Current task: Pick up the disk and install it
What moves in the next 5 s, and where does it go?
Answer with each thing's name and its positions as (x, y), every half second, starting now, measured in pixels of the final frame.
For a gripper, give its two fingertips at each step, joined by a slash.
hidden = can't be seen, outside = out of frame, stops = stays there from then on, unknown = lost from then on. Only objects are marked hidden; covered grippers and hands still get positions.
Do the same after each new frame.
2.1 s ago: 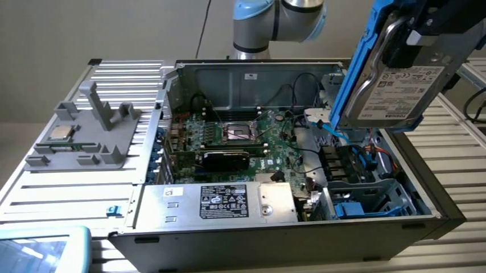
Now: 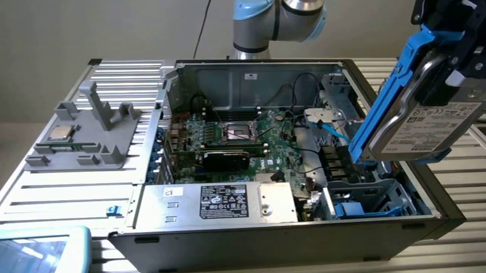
hard drive in blue caddy: (430, 102) (429, 104) (428, 107) (427, 109) (426, 113) (422, 118) (419, 123) (415, 128) (410, 134) (407, 139) (403, 143)
gripper: (424, 78)/(442, 97) (423, 86)/(441, 106) (422, 89)/(439, 109) (422, 89)/(439, 109) (422, 89)/(439, 109) (420, 92)/(437, 112) (415, 100)/(431, 120) (410, 107)/(425, 127) (405, 114)/(420, 134) (401, 120)/(415, 140) (398, 124)/(412, 144)

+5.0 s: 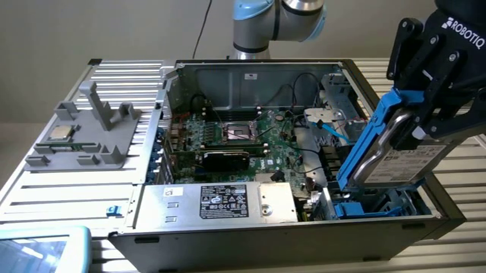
hard drive in blue caddy: (403, 143) (400, 146) (397, 149) (395, 152) (393, 154) (391, 155) (389, 157) (388, 159) stops
gripper: (398, 124)/(412, 144) (397, 126)/(410, 145) (393, 132)/(406, 151) (390, 137)/(402, 157) (388, 142)/(399, 161) (384, 139)/(395, 158) (383, 141)/(394, 160) (383, 143)/(394, 161) (382, 145)/(393, 163) stops

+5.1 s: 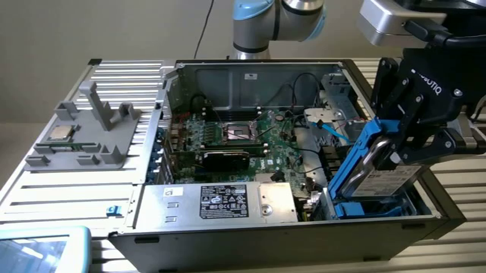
hard drive in blue caddy: (387, 162) (386, 163) (385, 164) (384, 165) (383, 167) (382, 169) (381, 170) (381, 171) (377, 176) (372, 185) (367, 193)
gripper: (380, 147)/(391, 166) (380, 148)/(390, 167) (378, 150)/(388, 169) (377, 152)/(387, 170) (376, 154)/(386, 172) (375, 156)/(384, 174) (374, 157)/(383, 176) (373, 158)/(382, 176) (372, 156)/(384, 179) stops

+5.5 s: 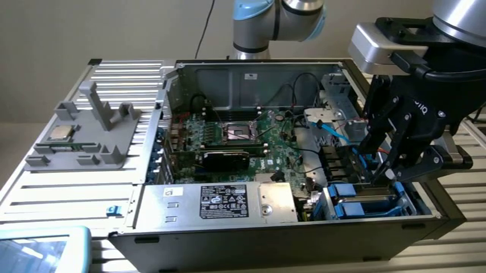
gripper: (372, 153)/(387, 181) (373, 153)/(387, 180) (377, 150)/(392, 178) (380, 149)/(394, 176) (380, 147)/(395, 174) (381, 147)/(395, 174) (381, 146)/(395, 173) (384, 143)/(398, 169) (385, 140)/(399, 165) (386, 135)/(400, 159) (389, 135)/(402, 159)

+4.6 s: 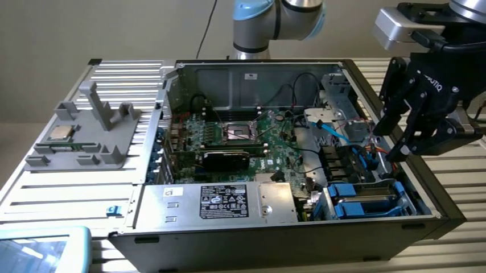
gripper: (387, 134)/(401, 158) (389, 135)/(401, 159) (390, 135)/(401, 159) (395, 136)/(407, 159) (395, 139)/(405, 162) (393, 141)/(402, 164) (387, 142)/(394, 165) (383, 140)/(390, 162) (379, 141)/(385, 163) (378, 142)/(383, 164) (376, 143)/(380, 164)

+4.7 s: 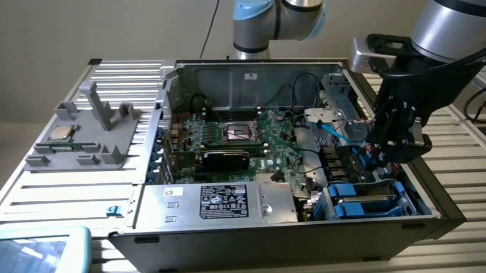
gripper: (378, 143)/(382, 164) (375, 144)/(378, 165) (373, 144)/(376, 165) (373, 147)/(374, 160) (370, 147)/(371, 160) (369, 147)/(370, 161) (371, 147)/(372, 161) stops

